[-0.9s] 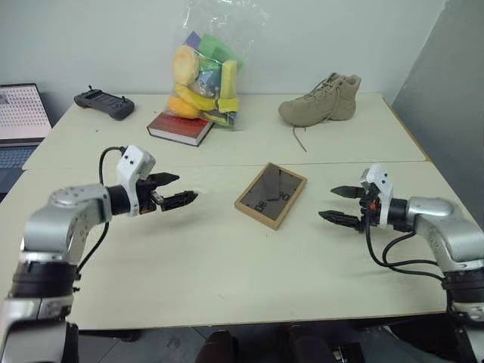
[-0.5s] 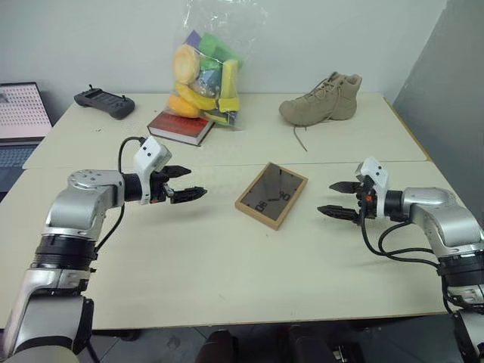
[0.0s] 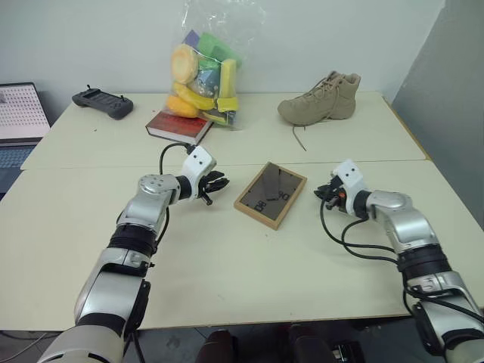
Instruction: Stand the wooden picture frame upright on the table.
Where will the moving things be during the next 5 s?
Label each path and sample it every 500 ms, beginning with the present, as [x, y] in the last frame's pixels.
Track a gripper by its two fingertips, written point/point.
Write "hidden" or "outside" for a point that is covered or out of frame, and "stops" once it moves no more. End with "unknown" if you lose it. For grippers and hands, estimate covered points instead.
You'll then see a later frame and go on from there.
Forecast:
wooden picture frame: [271, 196] [264, 195] [256, 220] [252, 231] [250, 231] [239, 229] [234, 223] [240, 193] [241, 180] [244, 186] [246, 192]
left gripper: [225, 175]/[230, 181] [239, 196]/[240, 198] [230, 232]/[231, 235] [211, 239]/[214, 244] [228, 247]/[224, 253] [246, 247]/[238, 258] [240, 241]/[235, 249] [245, 217]/[240, 224] [247, 206]/[241, 213] [247, 211]/[241, 218] [250, 215]/[244, 224]
right gripper: [318, 188]/[314, 192] [290, 188]/[290, 191] [282, 214]/[281, 216] [280, 223]/[279, 225] [276, 224]/[276, 226] [265, 229]/[265, 231] [273, 224]/[273, 226] [268, 163]/[263, 171] [250, 145]/[237, 165] [280, 158]/[271, 181] [275, 160]/[272, 189]

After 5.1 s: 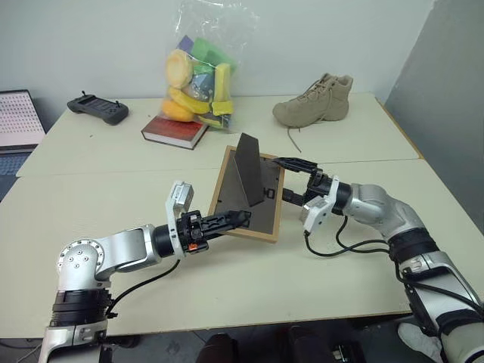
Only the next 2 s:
wooden picture frame: [247, 194] [248, 194] [247, 169] [247, 173] [252, 175]
left gripper: [251, 216]/[245, 225] [253, 218]/[247, 226] [212, 195]/[228, 201] [202, 201]/[229, 215] [201, 199]/[229, 214]
right gripper: [272, 160]/[271, 191] [263, 174]/[267, 188] [262, 179]/[259, 186] [255, 189]/[250, 194] [267, 192]/[257, 207]

